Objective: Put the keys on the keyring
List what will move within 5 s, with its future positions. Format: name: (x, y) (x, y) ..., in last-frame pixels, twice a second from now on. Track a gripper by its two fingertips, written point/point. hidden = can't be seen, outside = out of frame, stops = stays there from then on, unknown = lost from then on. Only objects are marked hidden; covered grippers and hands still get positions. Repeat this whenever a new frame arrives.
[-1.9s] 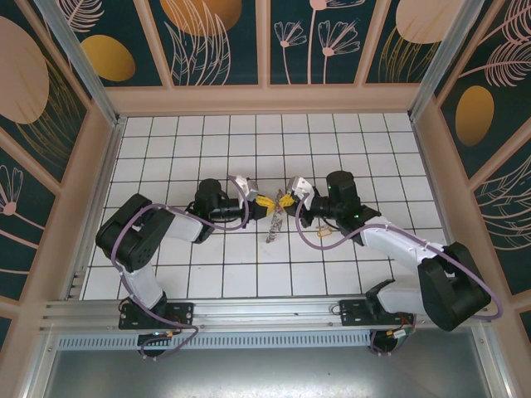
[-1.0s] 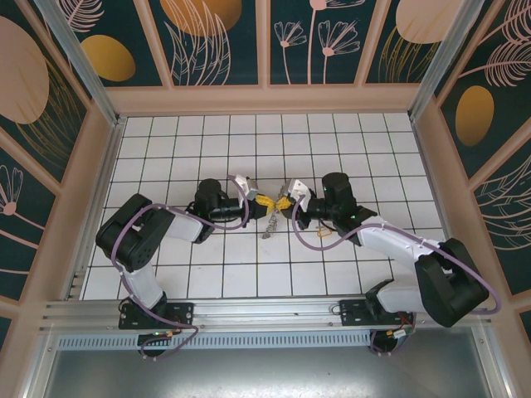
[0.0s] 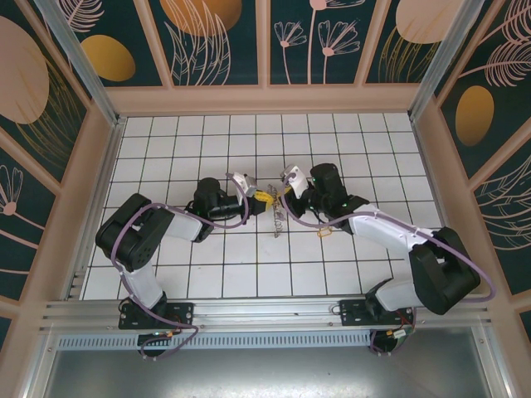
key with red tag: (280, 201) (281, 205) (282, 208) (282, 210) stops
robot's right gripper: (279, 196)/(279, 196) (279, 193)/(279, 193) (283, 196)/(285, 194) (290, 197)/(295, 192) (290, 193)/(294, 187) (284, 208)/(286, 201) (283, 210)/(285, 204) stops

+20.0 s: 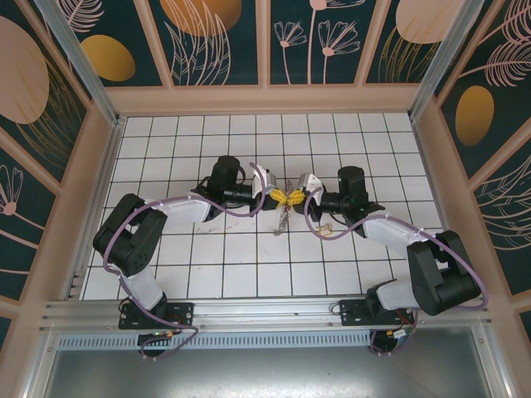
robot's right gripper: (288, 201)/(289, 198) (289, 203)/(291, 197) (291, 203)/(292, 200) (289, 204)/(291, 199) (294, 203)/(297, 197) (293, 193)/(295, 188) (291, 199)/(292, 195) (290, 202)/(291, 197) (290, 203)/(292, 198) (287, 203)/(288, 200) (287, 200)/(287, 200)

